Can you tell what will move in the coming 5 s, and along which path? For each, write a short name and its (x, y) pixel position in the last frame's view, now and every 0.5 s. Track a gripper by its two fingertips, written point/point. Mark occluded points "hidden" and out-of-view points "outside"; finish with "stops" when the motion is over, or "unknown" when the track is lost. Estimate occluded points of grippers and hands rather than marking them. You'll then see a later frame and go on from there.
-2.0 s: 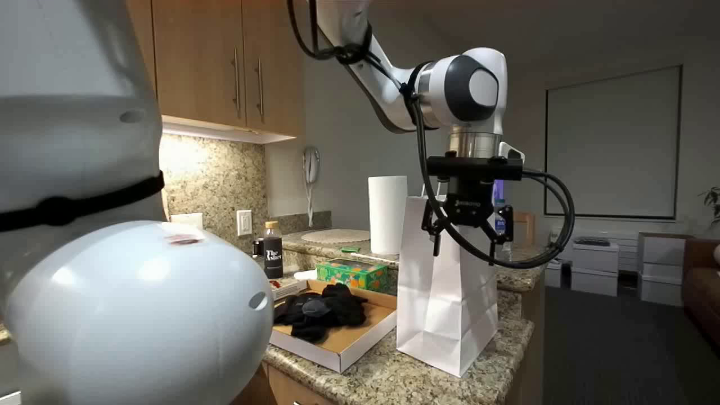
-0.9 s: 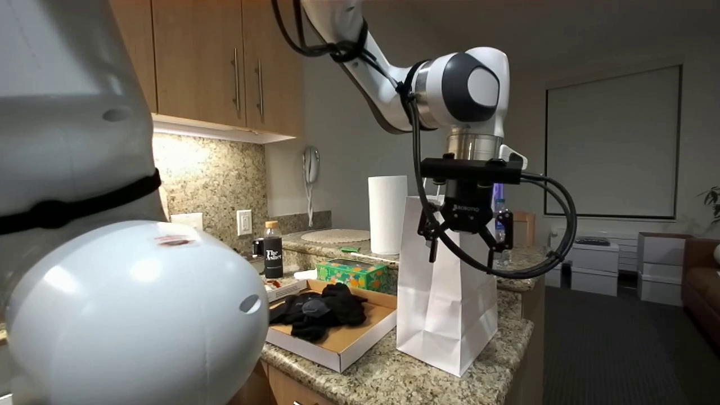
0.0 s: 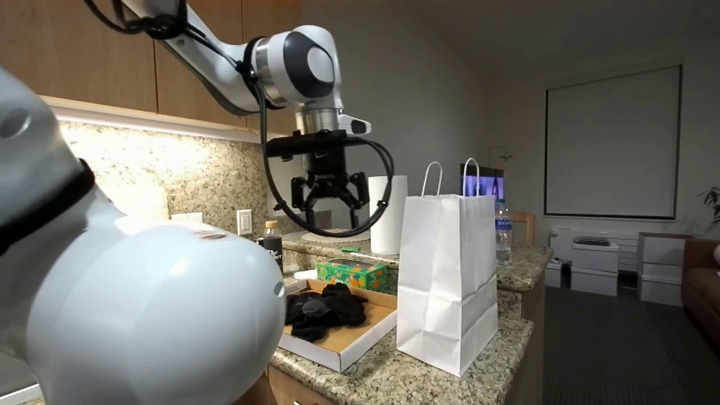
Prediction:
gripper: (355, 229)/(315, 230) (319, 217)/(287, 218) (338, 244)/(309, 242) (343, 272)/(316, 271) (346, 292)/(322, 293) (341, 298)/(330, 298) (332, 295)/(331, 295) (322, 288)/(319, 288) (309, 265)/(306, 266) (319, 253)/(311, 255) (327, 283)/(306, 283)

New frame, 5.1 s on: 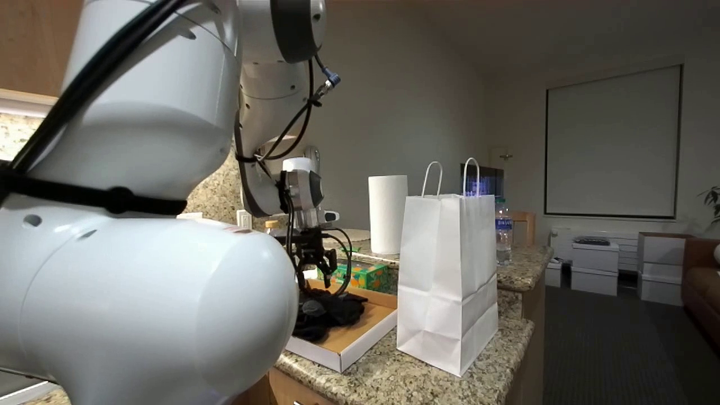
large black sock bundle: (317, 306) (317, 308) (317, 308) (315, 297) (311, 279) (313, 234) (333, 177) (380, 128) (435, 107) (473, 105) (479, 119)
gripper: (327, 286)/(305, 286) (329, 308)/(305, 306) (319, 311)/(309, 310) (315, 306)/(311, 306) (308, 270)/(304, 270) (311, 222)/(306, 222) (330, 162)/(326, 162) (379, 109)/(374, 110) (433, 86)/(429, 87) (473, 84)/(468, 85) (474, 101)/(470, 102)

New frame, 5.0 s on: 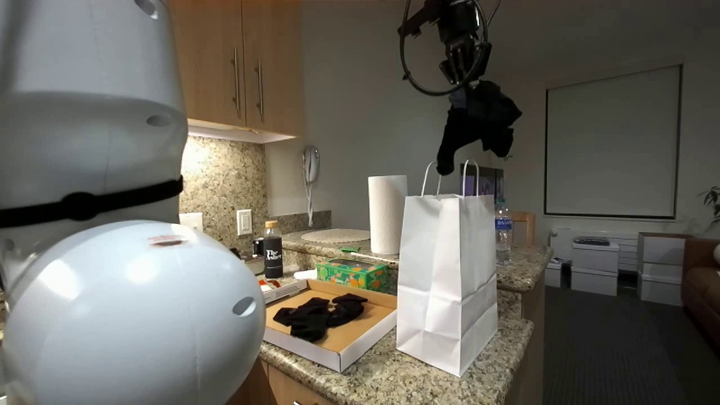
large black sock bundle: (479, 119) (447, 133) (435, 154) (436, 180) hidden hidden hidden hidden hidden hidden hidden
gripper: (474, 101)/(470, 102) (441, 113)/(437, 115) (428, 133)/(424, 135) (437, 163)/(433, 165) (443, 167)/(433, 170) (447, 147)/(426, 154) (418, 114)/(391, 122) (361, 164)/(333, 166) (323, 243)/(293, 242) (322, 297)/(293, 291) (329, 322)/(302, 314)

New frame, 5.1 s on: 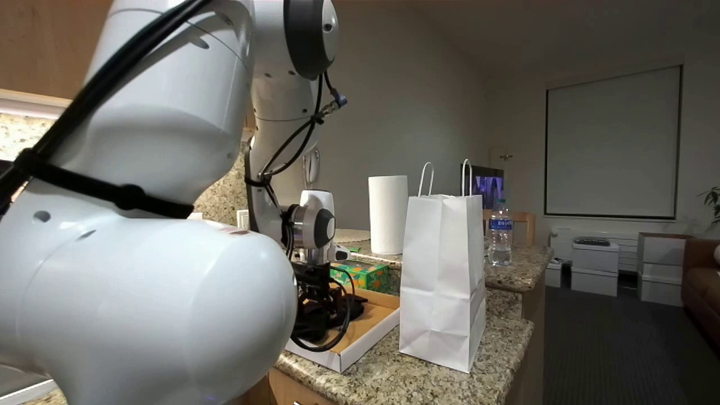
black sock: (309, 326) (308, 326) (307, 326) (305, 322) (302, 311) (302, 290) (315, 243) (356, 181) (397, 119) (417, 129) (433, 150)
black sock: (343, 315) (340, 315) (336, 315) (334, 315) stops
gripper: (329, 326)/(302, 318) (321, 331)/(302, 325) (310, 328)/(304, 326) (309, 322)/(305, 321) (301, 310)/(298, 310) (301, 295)/(298, 295) (309, 244)/(306, 244) (329, 171)/(326, 171) (396, 114)/(393, 115) (452, 128)/(449, 128) (451, 161)/(448, 161)

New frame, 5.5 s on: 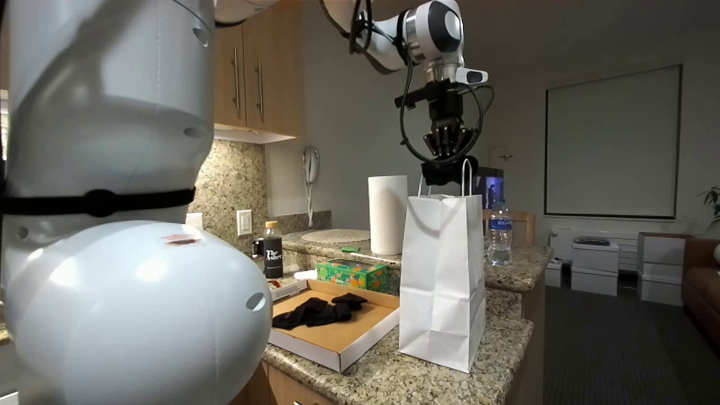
black sock: (328, 315) (328, 315) (328, 315) (328, 315) (328, 315) (328, 315) (328, 316) (330, 305) (333, 288) (336, 258) (347, 185)
gripper: (452, 173)/(448, 173) (460, 159)/(443, 161) (400, 131)/(373, 134) (347, 200)/(320, 201) (341, 275)/(314, 271) (346, 313)/(320, 306) (342, 322)/(322, 317) (337, 320)/(330, 318) (336, 315)/(332, 314) (341, 263)/(337, 262) (347, 185)/(343, 186)

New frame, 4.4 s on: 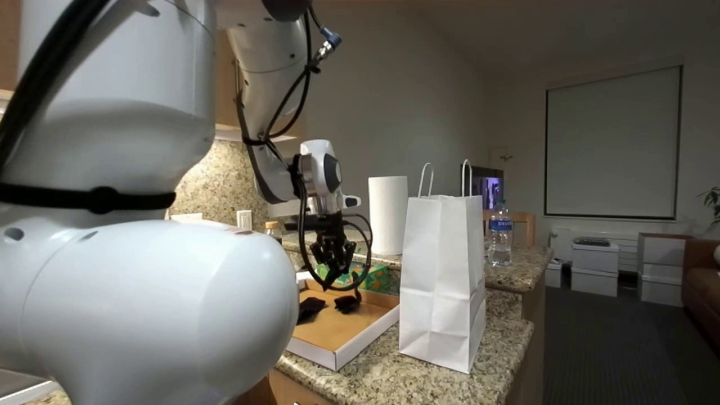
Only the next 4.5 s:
black sock: (335, 273) (340, 199) (377, 135) (435, 120) (442, 147) (448, 169) hidden hidden hidden hidden
gripper: (340, 276)/(336, 276) (343, 201)/(340, 202) (384, 133)/(380, 134) (440, 123)/(437, 124) (455, 165)/(452, 165) (450, 175)/(446, 175) (457, 169)/(442, 171) (446, 145)/(422, 150) (376, 146)/(351, 149) (332, 222)/(306, 221)

